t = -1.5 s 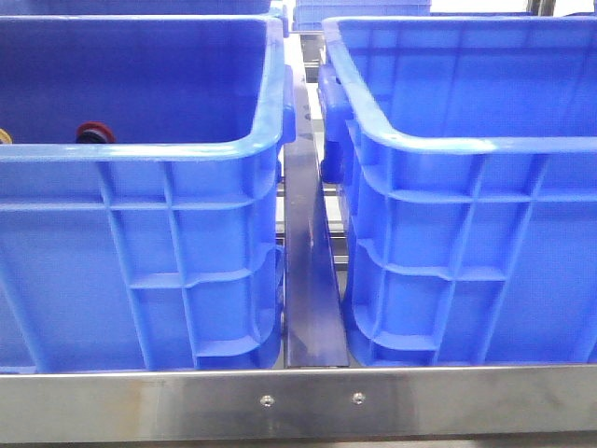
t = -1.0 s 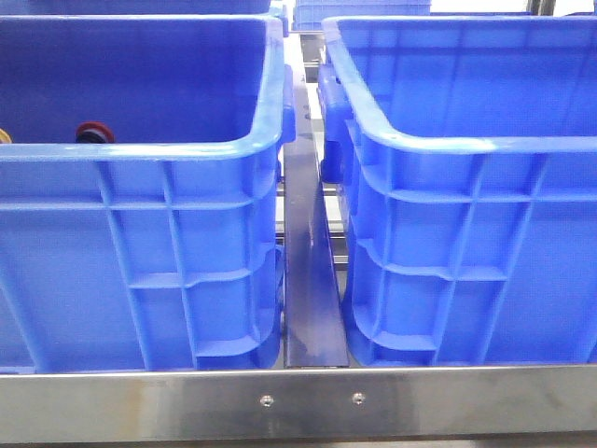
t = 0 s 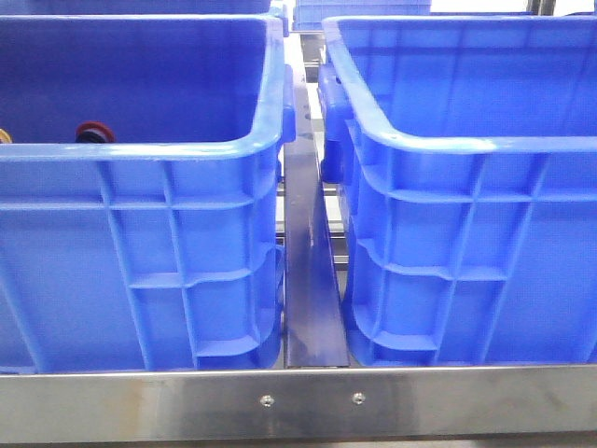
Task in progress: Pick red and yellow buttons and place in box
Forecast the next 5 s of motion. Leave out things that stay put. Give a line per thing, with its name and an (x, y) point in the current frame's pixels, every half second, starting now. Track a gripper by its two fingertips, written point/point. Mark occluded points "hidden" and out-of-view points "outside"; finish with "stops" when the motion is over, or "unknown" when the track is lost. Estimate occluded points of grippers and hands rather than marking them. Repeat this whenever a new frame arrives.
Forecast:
yellow push button: (2, 146) (2, 146) (2, 146) (3, 146) (5, 147) (15, 75) (114, 1) (199, 1) (233, 1) stops

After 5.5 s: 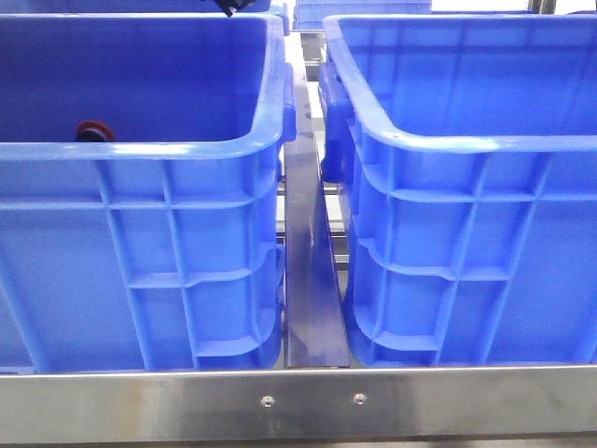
yellow push button: (233, 1) (234, 1) (236, 0) (334, 12) (431, 24) (509, 47) (503, 105) (490, 134) (482, 138) stops
robot's left gripper: outside outside outside outside outside outside outside outside outside outside (36, 68)/(102, 49)
robot's right gripper: outside outside outside outside outside outside/(558, 1) (498, 76)/(527, 83) (487, 115)/(515, 122) (486, 115)/(524, 124) (535, 29)/(583, 39) outside

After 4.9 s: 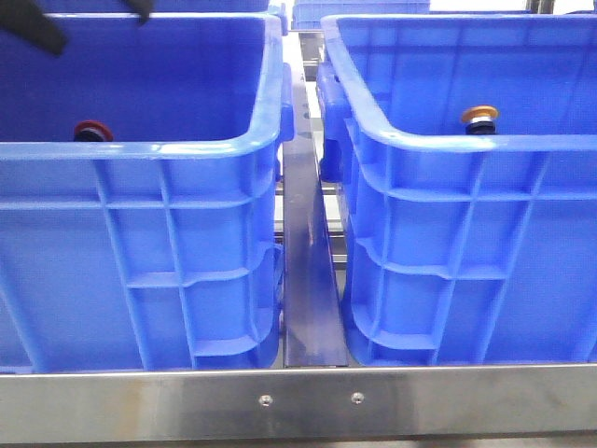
red push button: (92, 146) (92, 146) (92, 146) (96, 147) (122, 105) hidden hidden hidden hidden hidden hidden
robot's left gripper: (62, 39)/(125, 15) (20, 129)/(85, 119) (53, 171)/(112, 164) (70, 168)/(100, 164) (105, 116)/(132, 110) outside outside outside outside (311, 17)/outside (307, 22)/outside

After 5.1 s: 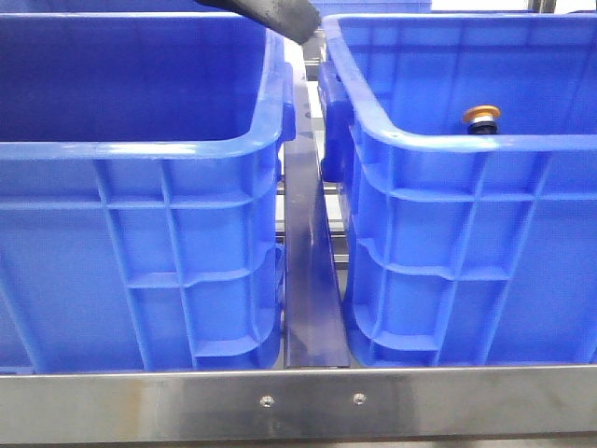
robot's left gripper: (306, 22)/outside (306, 20)/outside (307, 19)/outside (235, 56)/(277, 40) (115, 70)/(118, 71) outside outside outside outside outside outside
robot's right gripper: outside (593, 126)/outside (586, 123)/outside outside outside outside outside outside outside stops

